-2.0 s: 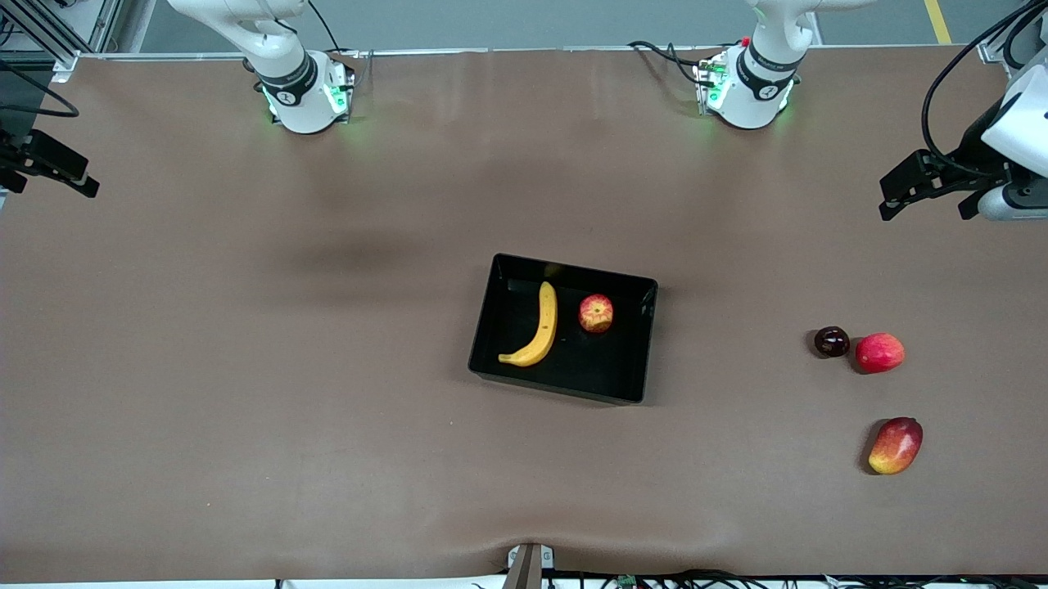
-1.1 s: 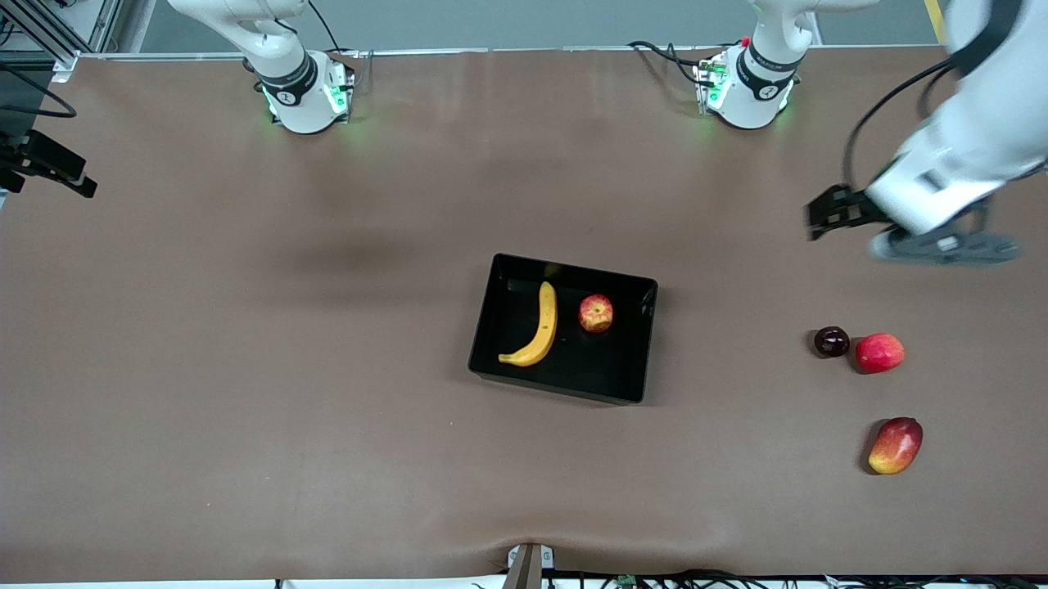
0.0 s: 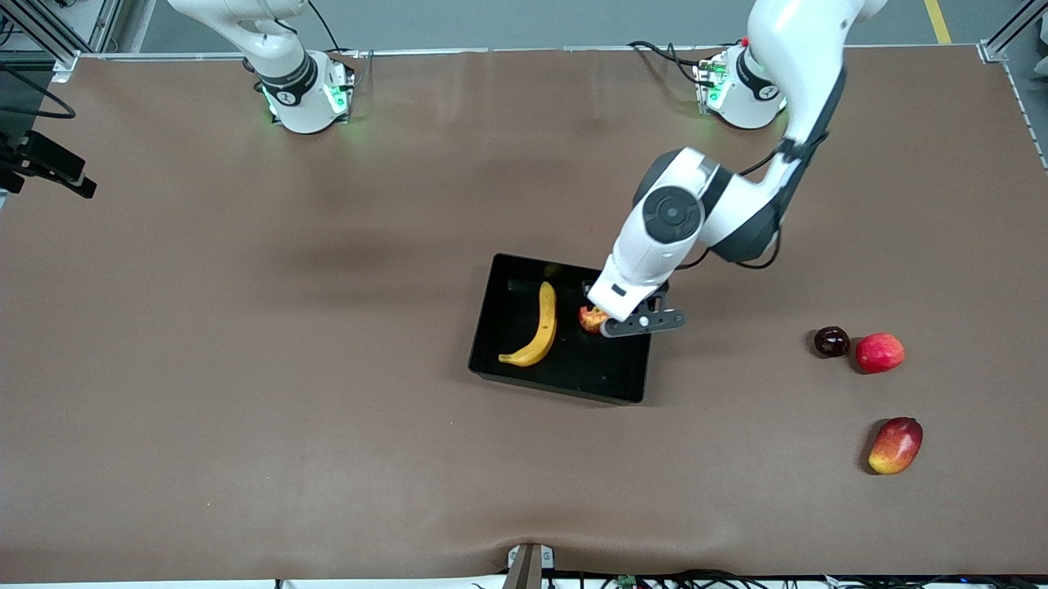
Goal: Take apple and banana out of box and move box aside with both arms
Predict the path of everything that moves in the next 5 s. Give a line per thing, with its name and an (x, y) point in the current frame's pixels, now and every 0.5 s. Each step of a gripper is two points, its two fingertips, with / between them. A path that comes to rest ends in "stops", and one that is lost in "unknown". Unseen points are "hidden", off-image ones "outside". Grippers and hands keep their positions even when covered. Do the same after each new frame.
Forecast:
red-yellow apple: (596, 313) hidden hidden hidden (639, 342) (693, 361) (746, 380) (791, 396) stops
robot's left gripper: (589, 305)/(636, 300) (569, 310)/(612, 305) (575, 311)/(608, 308) (580, 321)/(612, 318) (632, 341)/(669, 337) (739, 375)/(775, 373) (777, 389)/(810, 388) (773, 393)/(805, 391) (779, 397)/(824, 395) (718, 369)/(767, 367) (589, 334)/(637, 338)

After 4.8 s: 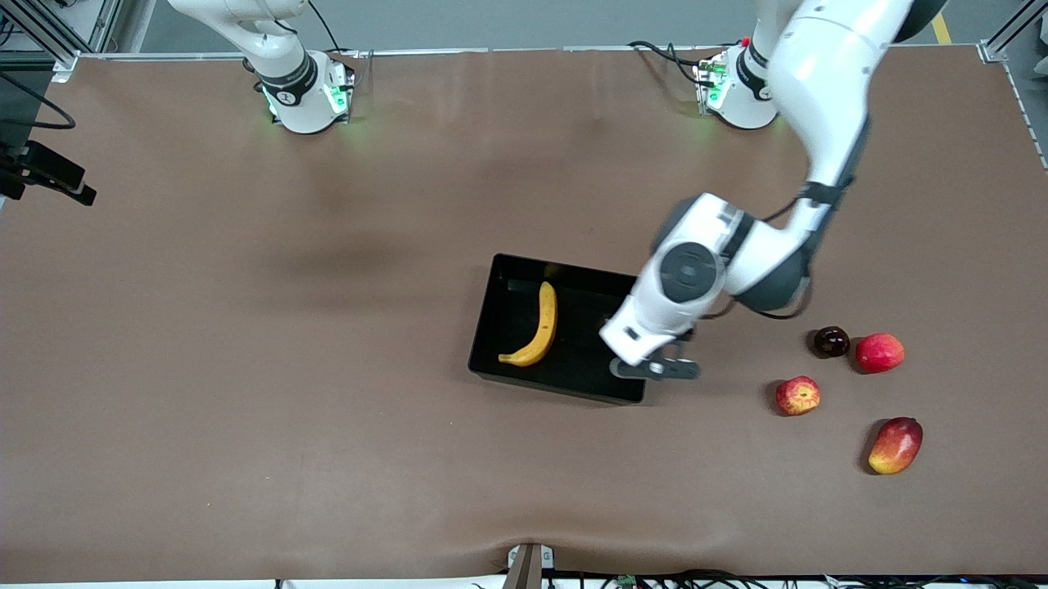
yellow banana: (537, 329) (537, 329) (537, 329) (538, 330) (546, 335) (572, 346) (629, 366) (753, 386) (836, 396) (840, 402) (844, 408)
robot's left gripper: (614, 337)/(663, 339) (544, 333)/(589, 339) (529, 334)/(572, 341) (526, 335)/(566, 341) (537, 343)/(555, 346) (547, 351)/(565, 353) (623, 378)/(644, 378) (758, 404)/(779, 405) (837, 406)/(858, 410) (845, 411)/(865, 416) (841, 417)/(861, 423)
robot's right gripper: (24, 193)/(90, 199) (23, 194)/(89, 200) (25, 196)/(90, 202) (42, 211)/(105, 217) (65, 229)/(125, 235) (87, 239)/(145, 244) (185, 256)/(233, 259) (349, 295)/(397, 304) (428, 316)/(472, 322) (472, 320)/(493, 322) (475, 328)/(478, 328)

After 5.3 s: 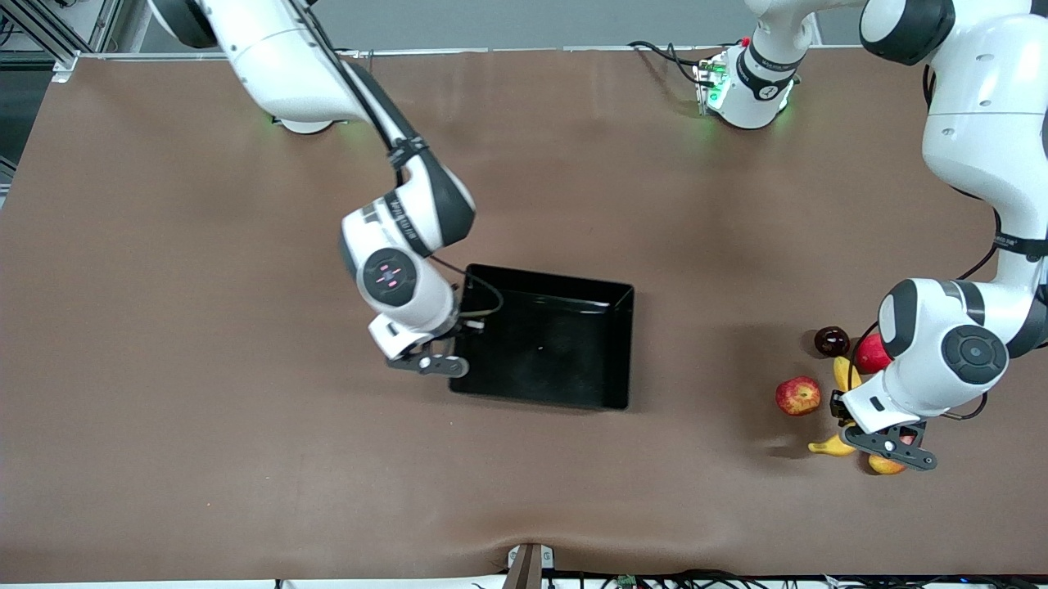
black box: (542, 337) (468, 358) (366, 363) (325, 349) (283, 335) (242, 321) stops
robot's left gripper: (842, 423)/(862, 430) (841, 430)/(861, 437) (834, 432)/(853, 439) (830, 431)/(855, 441) (843, 440)/(896, 460) (870, 432)/(930, 449) (897, 394)/(963, 403) (902, 360)/(969, 366) (886, 351)/(951, 354) (898, 338)/(966, 341) (920, 286)/(997, 290)
robot's right gripper: (458, 332)/(461, 332) (378, 348)/(381, 348) (272, 361)/(275, 361) (186, 349)/(188, 349) (156, 329)/(158, 329) (162, 324)/(166, 324) (117, 340)/(148, 335) (18, 379)/(74, 363) (33, 358)/(94, 346) (67, 270)/(133, 268) (44, 189)/(114, 191)

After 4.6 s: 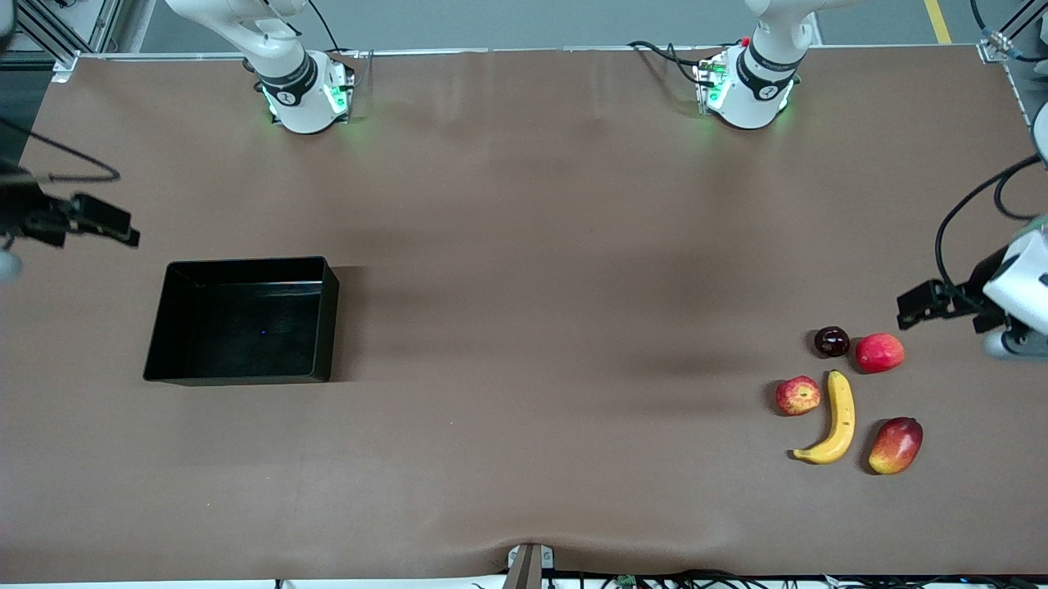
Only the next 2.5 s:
robot's left gripper: (902, 327)/(972, 330) (924, 275)/(1003, 279) (927, 223)/(1007, 225) (904, 193)/(981, 196) (888, 192)/(963, 194) (890, 194)/(964, 196)
robot's right gripper: (67, 244)/(135, 244) (38, 187)/(107, 190) (35, 200)/(103, 204) (20, 191)/(89, 196) stops

